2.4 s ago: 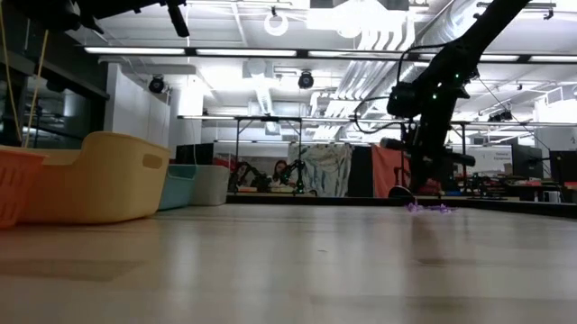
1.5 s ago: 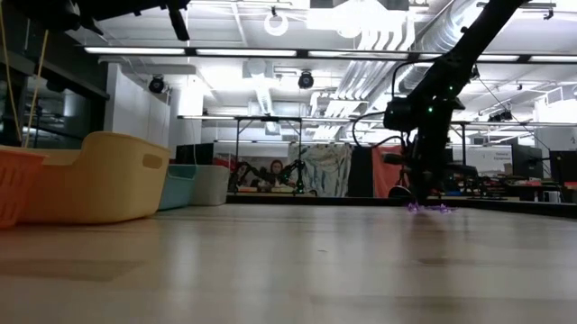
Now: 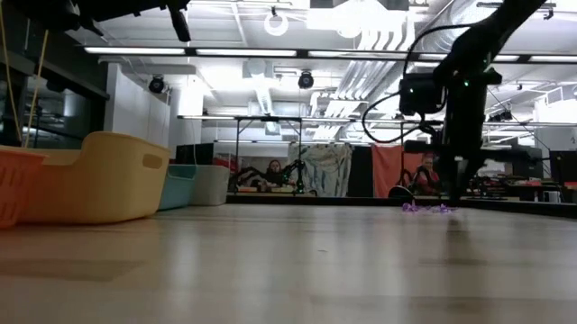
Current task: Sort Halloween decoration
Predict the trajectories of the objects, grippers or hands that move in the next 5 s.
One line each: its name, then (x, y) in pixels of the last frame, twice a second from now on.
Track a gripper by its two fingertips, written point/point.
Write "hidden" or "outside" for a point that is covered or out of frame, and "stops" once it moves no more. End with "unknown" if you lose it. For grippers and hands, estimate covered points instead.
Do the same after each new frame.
small dark Halloween decoration: (444, 212) (444, 212) (444, 212) (444, 212) (444, 212) (444, 212) (444, 212) (444, 212) (444, 199) (384, 98) (348, 21)
robot's left gripper: outside outside outside outside outside outside outside outside outside (223, 14)/(223, 14) (242, 30)/(242, 30)
robot's right gripper: (453, 202)/(453, 202) (439, 197)/(439, 197) (430, 198)/(444, 201) (433, 198)/(446, 201) (434, 197)/(447, 200) (434, 206)/(447, 209) (435, 214)/(448, 216) (451, 218)/(458, 219) (466, 211)/(467, 211) (384, 108)/(384, 108) (343, 14)/(343, 14)

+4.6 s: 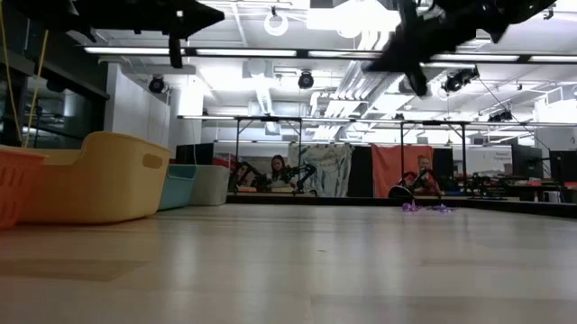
small dark Halloween decoration: (364, 67) (343, 9) (338, 20) hidden hidden hidden hidden hidden hidden hidden hidden
robot's left gripper: (224, 16)/(224, 16) (245, 30)/(245, 30) outside outside outside outside outside outside (258, 32)/(258, 32) (266, 41)/(266, 41) (266, 42)/(266, 42)
robot's right gripper: (363, 72)/(363, 72) (343, 12)/(343, 12) (335, 23)/(335, 23) (236, 123)/(236, 123) (153, 131)/(154, 132) (149, 134)/(161, 147) (227, 147)/(233, 156) (328, 116)/(333, 132) (336, 28)/(335, 50) outside/(498, 35) outside

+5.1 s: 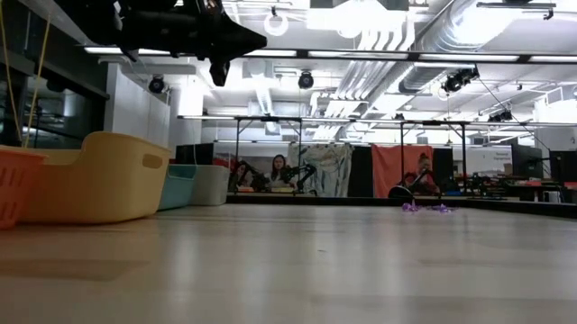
robot's left gripper: (266, 42)/(266, 42) (266, 42)/(266, 42) (266, 44)/(266, 44) (265, 49)/(265, 49) (265, 52)/(265, 52) (264, 56)/(264, 56) stops

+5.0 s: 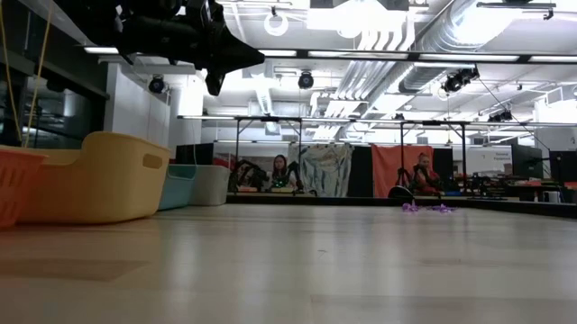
small rounded Halloween decoration: hidden hidden (402, 90) (338, 31) (311, 8) (312, 17) (307, 29) (237, 80) (202, 146) hidden hidden
robot's left gripper: (264, 59)/(264, 59) (264, 56)/(264, 56) outside outside (242, 17)/(242, 17) (243, 19)/(243, 19) (239, 4)/(239, 4) outside stops
robot's right gripper: outside outside (403, 99)/(401, 101) (307, 18)/(309, 23) (305, 10)/(306, 15) (305, 23)/(307, 28) (299, 34)/(301, 39) (233, 85)/(236, 89) (199, 141)/(203, 143) (203, 139)/(216, 146) (277, 142)/(282, 148)

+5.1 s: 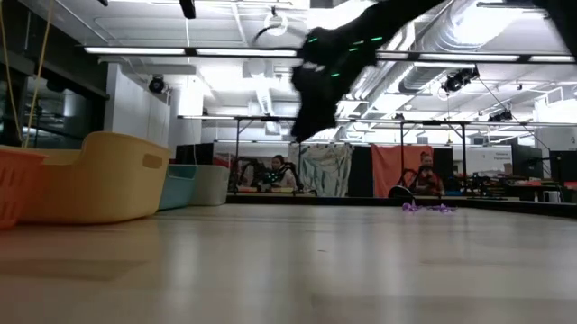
robot's left gripper: outside outside (252, 10)/(252, 10) (261, 30)/(261, 30) stops
robot's right gripper: (293, 136)/(297, 142) (381, 126)/(388, 141) outside outside outside stops

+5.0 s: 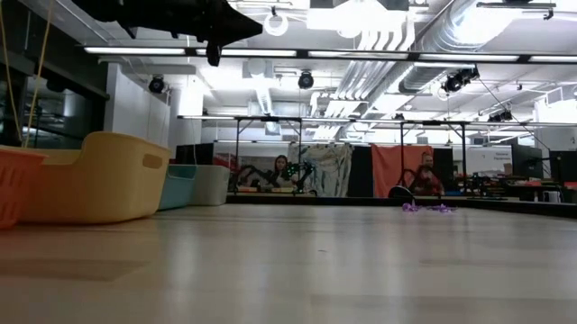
robot's left gripper: (261, 29)/(261, 29) (255, 23)/(255, 23) (240, 10)/(240, 10) (239, 15)/(239, 15) (239, 37)/(239, 37) (247, 22)/(247, 22) outside outside outside outside outside
robot's right gripper: outside outside outside (420, 122)/(420, 125) (282, 52)/(284, 56) (279, 20)/(279, 24) (278, 36)/(279, 40) (218, 108)/(221, 112) (195, 132)/(201, 138) (217, 128)/(229, 137) (272, 148)/(279, 153)

